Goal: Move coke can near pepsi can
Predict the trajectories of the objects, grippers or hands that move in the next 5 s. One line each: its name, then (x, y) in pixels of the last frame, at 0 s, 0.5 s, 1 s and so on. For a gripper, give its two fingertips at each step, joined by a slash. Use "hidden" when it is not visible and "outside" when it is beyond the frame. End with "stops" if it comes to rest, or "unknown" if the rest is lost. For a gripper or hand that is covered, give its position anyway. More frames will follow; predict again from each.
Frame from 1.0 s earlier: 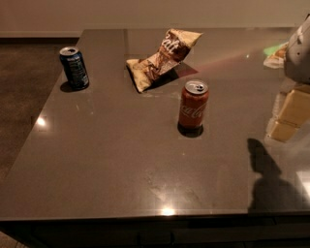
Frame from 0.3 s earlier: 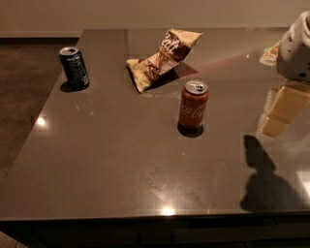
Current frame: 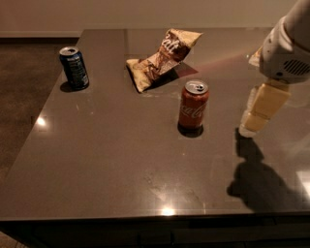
red coke can: (193, 105) (193, 105) (193, 105) (193, 105) (193, 105) (193, 104) (190, 102) (185, 97) (174, 85) (157, 80) (145, 75)
robot gripper: (244, 133)/(251, 62) (225, 128)/(238, 65) (211, 124)/(227, 66) (202, 120)/(220, 68) (196, 118)/(213, 73) (191, 115)/(205, 78) (189, 110)/(199, 83) (184, 102)/(192, 81) (172, 90)/(181, 69) (153, 84)/(163, 63) (139, 79)/(151, 58)

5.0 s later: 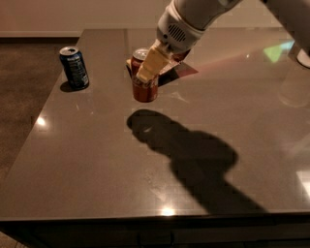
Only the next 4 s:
red coke can: (145, 75) (125, 69) (108, 66) (98, 70) (93, 77) (92, 77) (93, 76) stops
robot gripper: (139, 79)/(151, 58) (119, 73)/(129, 53) (101, 70)/(112, 49) (90, 74)/(102, 54) (85, 81)/(97, 61) (84, 81)/(96, 61) (85, 81)/(97, 61) stops

